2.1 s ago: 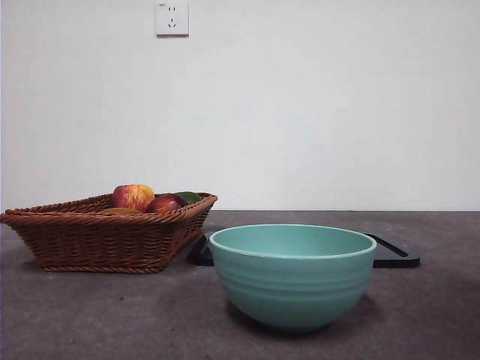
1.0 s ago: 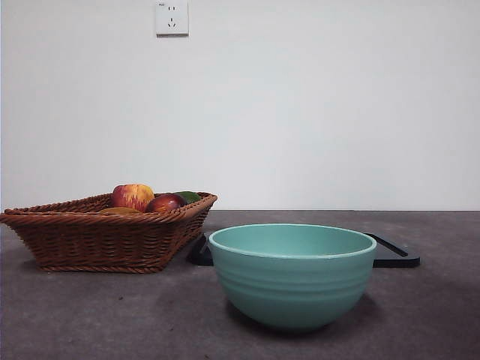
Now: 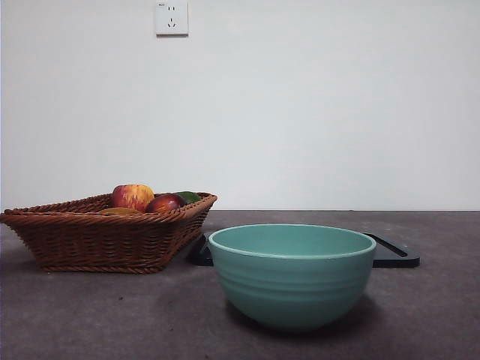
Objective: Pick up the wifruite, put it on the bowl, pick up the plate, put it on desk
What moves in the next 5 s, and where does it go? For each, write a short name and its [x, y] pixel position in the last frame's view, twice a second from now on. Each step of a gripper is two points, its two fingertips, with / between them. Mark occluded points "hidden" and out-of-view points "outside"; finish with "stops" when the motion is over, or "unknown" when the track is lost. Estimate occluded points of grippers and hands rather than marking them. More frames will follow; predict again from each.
brown kiwifruit: [119, 223] [119, 223] [119, 223] [119, 223] [119, 223] [119, 223] [121, 208] [154, 136] [253, 130] [285, 236] [290, 269]
left gripper: outside outside outside outside [55, 96]/[107, 64] [95, 206]/[145, 204] [103, 201]/[146, 201] [131, 126]/[174, 128] [218, 120]/[278, 118] [261, 220]/[311, 230] [272, 224]/[322, 227]

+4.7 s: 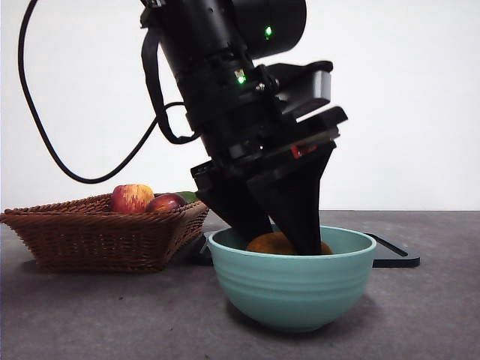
brown kiwifruit: [289, 264] [291, 272] [293, 274] [293, 274] [293, 274] [293, 274] [293, 274] [292, 273] hidden hidden [290, 212]
teal bowl: [293, 276] [293, 276] [293, 276] [293, 276] [293, 276] [293, 276] [293, 276] [293, 274] [283, 216] [283, 197] [288, 212]
left gripper: [266, 247]/[313, 259] [276, 209]/[327, 207] [220, 89]/[265, 70] [119, 44]/[157, 4] [68, 54]/[99, 1] [64, 54]/[93, 0] stops
right gripper: outside outside outside outside outside [361, 130]/[411, 166] [340, 196]/[380, 212] [329, 243]/[350, 241] [322, 193]/[335, 193] [318, 178]/[328, 180] [318, 198]/[325, 199]

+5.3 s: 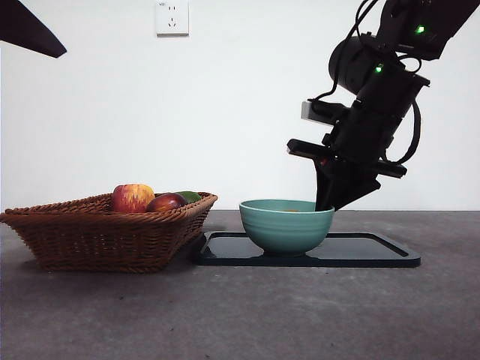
left gripper: [64, 54]/[92, 0] [63, 55]/[91, 0] [63, 55]/[91, 0] [63, 55]/[91, 0] [63, 55]/[91, 0] [63, 55]/[91, 0] [118, 52]/[147, 0] [201, 98]/[231, 66] [256, 163]/[285, 153] [272, 210]/[301, 208] [276, 221]/[303, 220]
right gripper: [317, 214]/[324, 214] [313, 194]/[333, 201] [342, 86]/[363, 94] [411, 5]/[427, 21] [453, 25]/[469, 53] [453, 25]/[469, 53] [453, 25]/[469, 53] [453, 25]/[469, 53] [457, 27]/[473, 55] [463, 30]/[478, 59] [465, 31]/[478, 60]

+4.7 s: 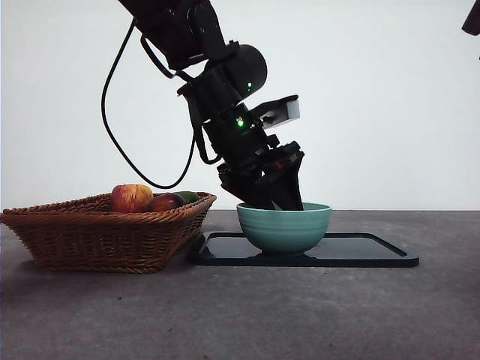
brown kiwifruit: hidden hidden hidden [281, 154] [264, 83] hidden [105, 16] [113, 121] [112, 210] [118, 223] [118, 223]
left gripper: [275, 220]/[303, 220] [277, 218]/[303, 218] [278, 201]/[303, 201] [266, 146]/[292, 143] [247, 76]/[275, 69] outside [90, 0]/[123, 0] [95, 108]/[131, 108] [92, 203]/[128, 204] [91, 207]/[138, 204] [49, 74]/[95, 55]
right gripper: [465, 31]/[478, 60] [465, 31]/[478, 60] [465, 31]/[478, 60] [465, 31]/[478, 60] [465, 31]/[478, 60] [457, 27]/[474, 56] [452, 24]/[469, 53] stops

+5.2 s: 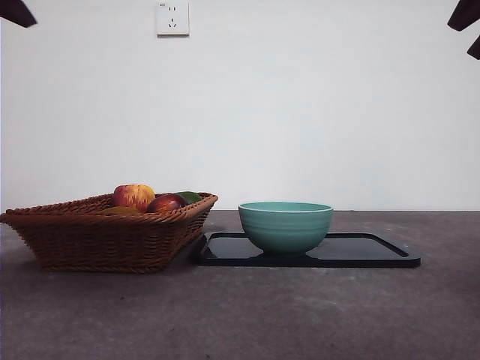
teal bowl: [285, 227] [285, 227] [285, 227] [285, 227] [285, 227] [286, 215] [306, 91] [322, 131] [297, 232] [287, 274] [289, 277]
left gripper: [34, 25]/[79, 0] [32, 18]/[77, 0] [37, 16]/[83, 0] stops
right gripper: [451, 26]/[469, 55] [447, 27]/[468, 56] [356, 52]/[394, 76] [324, 144]/[358, 157] [313, 202]/[336, 209] [320, 202]/[328, 205] [345, 76]/[353, 82] [361, 104]/[376, 106] [338, 203]/[352, 201] [318, 222]/[341, 222] [302, 169]/[345, 179]

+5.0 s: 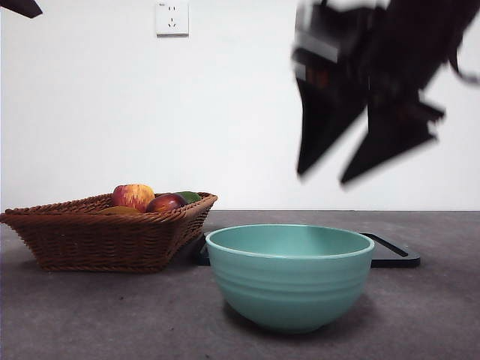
right gripper: [300, 176]/[343, 184] [357, 18]/[397, 54] [409, 0]/[434, 35] [411, 5]/[418, 14] [405, 3]/[412, 11] stops

